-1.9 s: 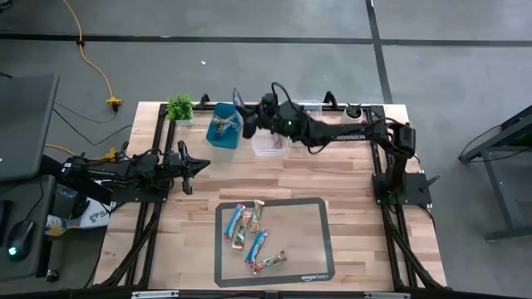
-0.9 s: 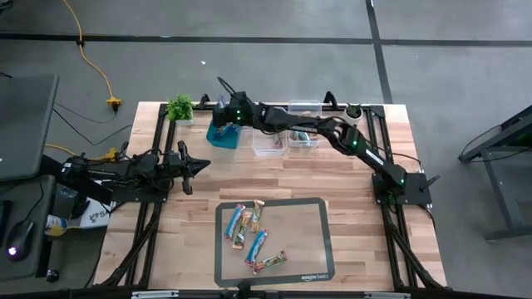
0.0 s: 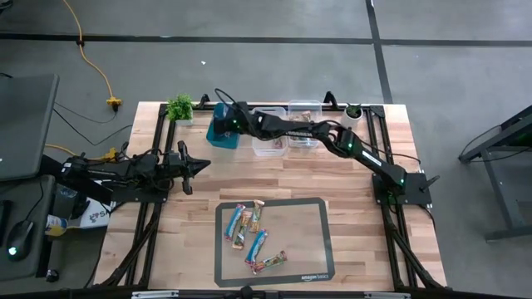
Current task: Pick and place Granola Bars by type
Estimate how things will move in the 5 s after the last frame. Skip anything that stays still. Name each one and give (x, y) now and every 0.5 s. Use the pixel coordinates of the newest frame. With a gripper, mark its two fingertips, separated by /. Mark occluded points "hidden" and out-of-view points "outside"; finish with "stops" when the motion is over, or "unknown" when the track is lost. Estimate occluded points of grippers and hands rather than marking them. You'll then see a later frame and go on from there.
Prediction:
blue and silver granola bar: (227, 117) hidden (235, 127) hidden (235, 127) stops
robot's right gripper: (225, 120)/(227, 120) (221, 119)/(226, 118) (212, 115)/(216, 111) (229, 136)/(231, 130) (241, 173)/(241, 166) (245, 213)/(242, 206) (261, 251)/(259, 243) (278, 271)/(275, 259) stops

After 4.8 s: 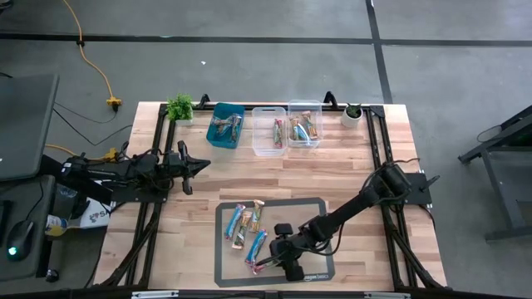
green and pink granola bar: (269, 262) (269, 262) (269, 262) (269, 266) (253, 242) (233, 206) (219, 157) (230, 102) hidden hidden hidden
robot's right gripper: (276, 267)/(274, 256) (276, 266)/(274, 254) (278, 265)/(276, 258) (275, 268)/(274, 263) (261, 275)/(260, 271) (235, 224)/(236, 219) (223, 163)/(226, 159) (231, 114)/(235, 111) (257, 85)/(261, 84) (267, 122)/(270, 122) (265, 138)/(268, 138)

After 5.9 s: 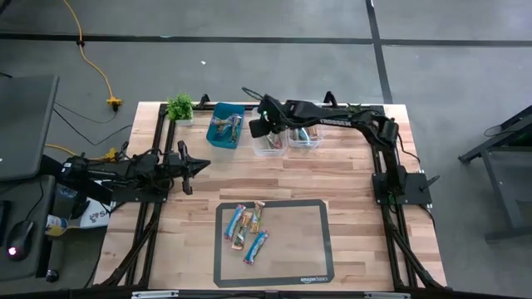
robot's right gripper: (262, 129)/(268, 128) (255, 115)/(260, 111) (254, 145)/(252, 137) (253, 188)/(249, 179) (249, 237)/(246, 230) (254, 246)/(249, 240) (261, 250)/(256, 244) (261, 247)/(256, 241) (265, 248)/(259, 243) (263, 247)/(258, 241) (260, 247)/(255, 241)

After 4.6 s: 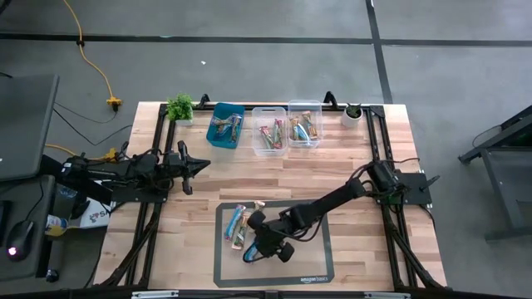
blue granola bar: (255, 248) (255, 248) (255, 248) (255, 248) (255, 247) (255, 245) (249, 242) (241, 243) (242, 215) (245, 179) (263, 121)
robot's right gripper: (261, 247)/(256, 241) (260, 247)/(254, 241) (262, 248)/(254, 241) (263, 250)/(255, 243) (261, 247)/(256, 242) (260, 244)/(257, 241) (253, 244)/(252, 242) (244, 247)/(243, 245) (248, 228)/(247, 226) (249, 187)/(249, 185) (262, 116)/(263, 115)

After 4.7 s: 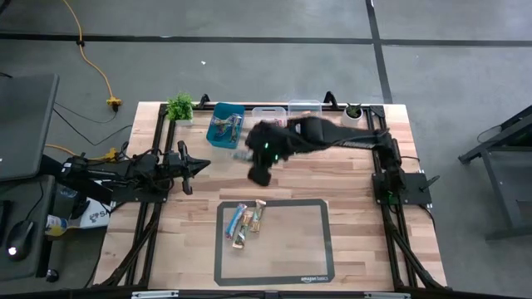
blue granola bar: (249, 155) (268, 113) (273, 124) (272, 128) (271, 132) (271, 133) hidden hidden (271, 133) stops
robot's right gripper: (250, 163)/(251, 161) (267, 105)/(269, 104) (266, 126)/(267, 126) (273, 133)/(274, 133) (270, 132)/(275, 131) (260, 122)/(265, 119) (260, 141)/(260, 135) (259, 164)/(256, 156) (259, 182)/(256, 174) (250, 192)/(252, 185) (256, 193)/(262, 192)

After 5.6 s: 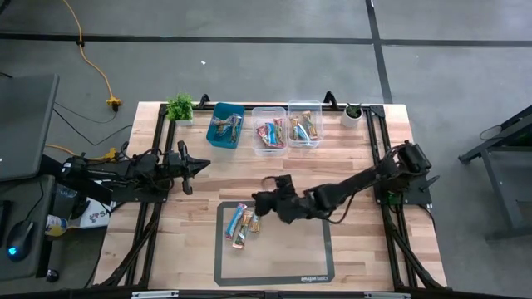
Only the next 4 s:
robot's right gripper: (252, 194)/(257, 193) (248, 202)/(254, 202) (259, 208)/(265, 209) (254, 204)/(266, 205) (253, 206)/(265, 208) (254, 206)/(265, 207) (254, 210)/(264, 211) stops

